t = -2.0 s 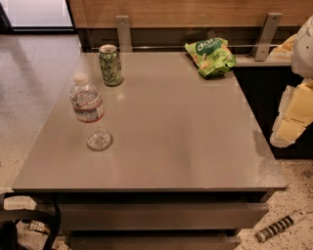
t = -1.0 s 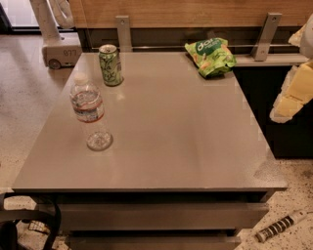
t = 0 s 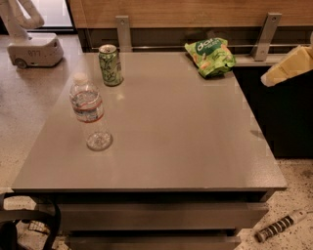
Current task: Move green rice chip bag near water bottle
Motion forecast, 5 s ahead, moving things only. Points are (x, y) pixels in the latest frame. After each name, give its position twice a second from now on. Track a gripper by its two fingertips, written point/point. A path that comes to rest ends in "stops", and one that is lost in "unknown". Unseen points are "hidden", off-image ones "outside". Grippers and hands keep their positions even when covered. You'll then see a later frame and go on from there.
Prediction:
robot gripper with yellow fingers: (265, 82)/(309, 39) (261, 74)/(308, 36) (252, 63)/(300, 31) (236, 48)/(283, 23) (220, 39)/(267, 20) (211, 43)/(257, 25) (201, 46)/(246, 29) (196, 52)/(239, 36) (193, 58)/(235, 41) (196, 63)/(225, 49) (200, 65)/(218, 55)

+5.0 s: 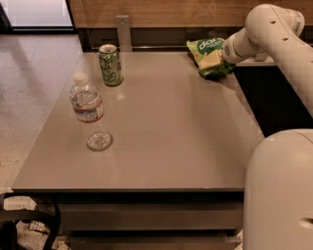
green rice chip bag: (212, 58) (212, 57) (211, 57) (211, 57) (211, 57) (213, 56) (222, 51) (232, 43) (243, 36) (254, 35) (257, 41)
robot gripper with yellow fingers: (200, 65)/(218, 55) (200, 65)/(214, 57) (200, 65)/(212, 57) (200, 65)/(212, 57) (201, 65)/(212, 57) (203, 65)/(214, 56) (212, 60)/(224, 51) (222, 53)/(234, 44) (234, 48)/(245, 37) (244, 48)/(255, 36) (249, 57)/(260, 42)

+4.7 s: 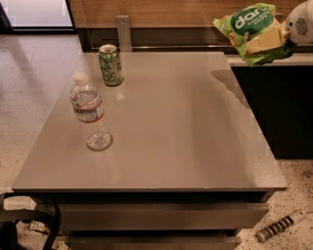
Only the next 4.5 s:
green rice chip bag: (257, 34) (257, 45) (252, 63) (240, 86) (225, 103) (201, 115) (182, 122) (172, 125) (177, 127) (184, 131)
robot gripper with yellow fingers: (248, 48)/(259, 35) (249, 61)/(260, 45) (247, 82)/(258, 62) (240, 108)/(251, 84) (228, 127)/(241, 100) (206, 138)/(219, 110) (188, 143)/(200, 115) (178, 145)/(190, 117) (179, 143)/(193, 113) (179, 141)/(195, 109)

